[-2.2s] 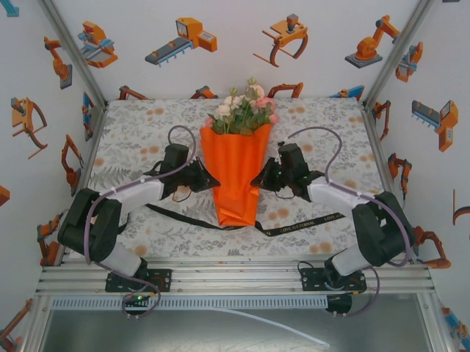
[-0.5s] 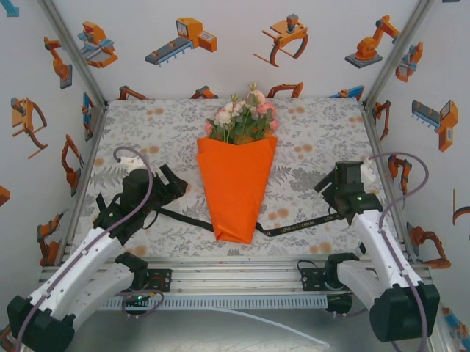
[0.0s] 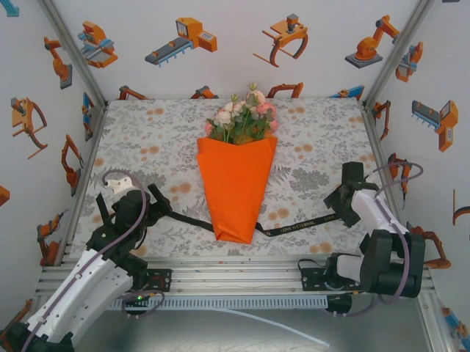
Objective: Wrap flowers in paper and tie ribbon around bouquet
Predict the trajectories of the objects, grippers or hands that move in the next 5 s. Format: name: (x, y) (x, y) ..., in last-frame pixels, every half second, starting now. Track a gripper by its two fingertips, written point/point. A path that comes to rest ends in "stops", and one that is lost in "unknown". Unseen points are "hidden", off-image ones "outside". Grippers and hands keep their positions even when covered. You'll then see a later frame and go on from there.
black ribbon with gold lettering: (236, 227) (236, 226) (238, 221) (240, 216) (242, 211) (240, 200) (235, 191) (224, 188) (224, 187) (224, 185) (216, 183)
robot's left gripper: (134, 202)/(155, 191) (128, 204)/(151, 191) (121, 215)/(139, 194) (127, 213)/(135, 199) (130, 194)/(130, 194) (154, 163)/(154, 163) (136, 157)/(136, 157) (119, 148)/(119, 148) (124, 141)/(124, 141) (122, 126)/(122, 126) (115, 111)/(115, 111)
robot's right gripper: (341, 203)/(353, 216) (342, 202)/(348, 209) (345, 180)/(345, 180) (338, 158)/(338, 158) (340, 158)/(340, 158) (373, 155)/(373, 155) (337, 151)/(337, 151) (327, 162)/(327, 162) (318, 164)/(318, 164) (318, 164)/(318, 164) (307, 169)/(307, 169)

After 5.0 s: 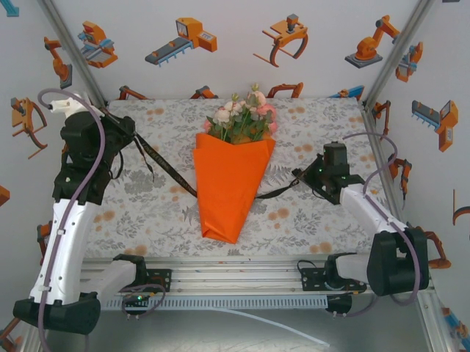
black ribbon with gold lettering: (216, 183) (213, 183) (206, 182) (203, 181) (203, 182) (206, 186) (212, 193) (211, 197) (206, 197) (204, 195) (198, 192)
robot's left gripper: (116, 112)/(116, 112) (101, 111)/(101, 111) (73, 112)/(73, 112) (70, 107)/(70, 107) (71, 107)/(71, 107) (89, 124)/(89, 124) (111, 133)/(111, 133) (119, 141)/(119, 141) (125, 147)/(125, 147) stops
robot's right gripper: (307, 169)/(307, 169) (313, 173)/(321, 181) (311, 170)/(324, 180) (314, 170)/(322, 184) (318, 172)/(322, 186) (330, 164)/(330, 164) (293, 134)/(293, 134) (276, 139)/(284, 142) (266, 182)/(278, 182) (277, 182)/(277, 182) (220, 126)/(220, 126)

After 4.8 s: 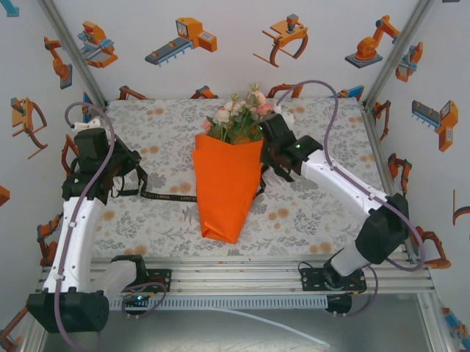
black ribbon with gold lettering: (203, 193) (189, 191) (201, 187) (212, 183) (219, 181) (219, 181) (219, 181) (221, 179) (230, 174) (228, 174) (224, 179)
robot's left gripper: (127, 147)/(127, 147) (128, 148)/(128, 148) (147, 141)/(147, 141) (248, 136)/(261, 141) (179, 133)/(195, 134) (157, 170)/(172, 168) (156, 173)/(174, 170) (166, 167)/(184, 167) (220, 176)/(229, 184) (236, 183)/(239, 187) (238, 174)/(238, 174)
robot's right gripper: (268, 147)/(268, 147) (175, 158)/(191, 154) (234, 132)/(249, 132) (286, 147)/(301, 154) (250, 151)/(263, 145) (212, 161)/(216, 147) (203, 168)/(204, 162) (203, 137)/(203, 137) (262, 87)/(262, 87) (259, 92)/(259, 92) (243, 140)/(243, 140)

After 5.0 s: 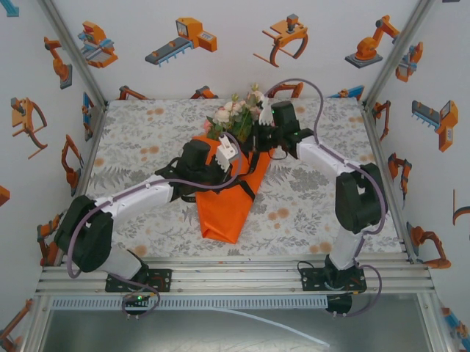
robot's left gripper: (238, 174)/(238, 174) (238, 173)/(238, 173) (240, 174)/(240, 174) (238, 172)/(238, 172) (239, 161)/(239, 161) (238, 161)/(238, 161) (237, 160)/(237, 160) (237, 160)/(237, 160) (235, 159)/(239, 161) (179, 153)/(187, 151) (143, 181)/(152, 173)
robot's right gripper: (243, 138)/(243, 138) (243, 168)/(247, 166) (253, 158)/(253, 158) (261, 173)/(264, 173) (241, 179)/(246, 175) (234, 178)/(240, 172) (231, 176)/(237, 169) (235, 177)/(235, 177) (238, 170)/(238, 170) (250, 162)/(250, 162) (250, 162)/(250, 162)

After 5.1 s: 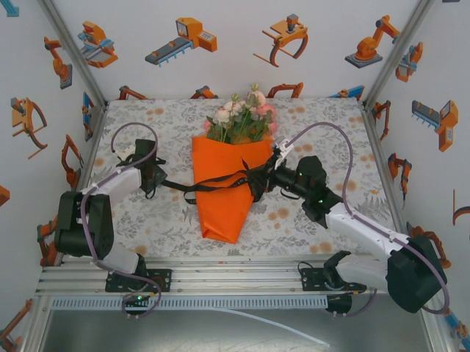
black ribbon with gold lettering: (220, 185) (220, 185) (221, 184) (230, 183) (232, 191) stops
robot's left gripper: (143, 179)/(151, 171) (147, 176)/(156, 168) (152, 171)/(152, 171) (110, 172)/(110, 172) (101, 184)/(101, 184) (126, 188)/(130, 177) (151, 198)/(157, 186) (151, 198)/(157, 186) (156, 202)/(162, 187) (163, 197)/(171, 181) (169, 194)/(176, 181)
robot's right gripper: (251, 162)/(251, 162) (253, 162)/(253, 162) (259, 161)/(259, 161) (354, 151)/(354, 151) (395, 175)/(396, 179) (321, 158)/(329, 170) (279, 198)/(285, 211) (271, 196)/(272, 204) (270, 200)/(270, 204) (275, 191)/(275, 191) (275, 187)/(275, 187)

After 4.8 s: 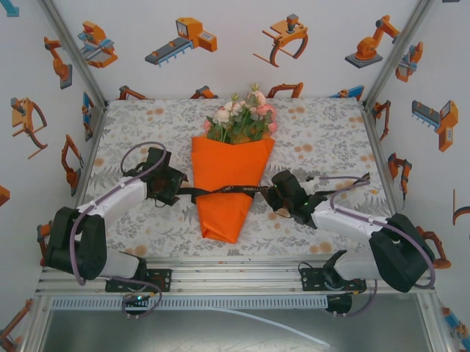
flower bouquet in orange paper: (232, 166) (231, 165) (229, 165) (228, 165) (228, 165) (229, 165) (230, 164) (235, 161) (239, 158) stops
black ribbon with gold lettering: (232, 191) (232, 191) (231, 192) (231, 192) (230, 194) (231, 193) (232, 193) (238, 192) (244, 192) (247, 191) (248, 191)
robot's left gripper: (166, 192)/(173, 177) (172, 197)/(178, 185) (177, 193)/(178, 190) (163, 183)/(163, 183) (165, 185)/(165, 185) (166, 183)/(166, 183) (165, 183)/(165, 183) (137, 194)/(137, 194) (155, 174)/(165, 166) (210, 172)/(225, 186) (229, 181)/(235, 190)
robot's right gripper: (276, 189)/(276, 189) (273, 182)/(273, 182) (273, 183)/(273, 183) (292, 181)/(292, 181) (262, 185)/(284, 182) (244, 206)/(257, 188) (251, 196)/(251, 196) (302, 186)/(302, 186) (301, 183)/(301, 183) (291, 174)/(291, 174) (290, 175)/(290, 175)

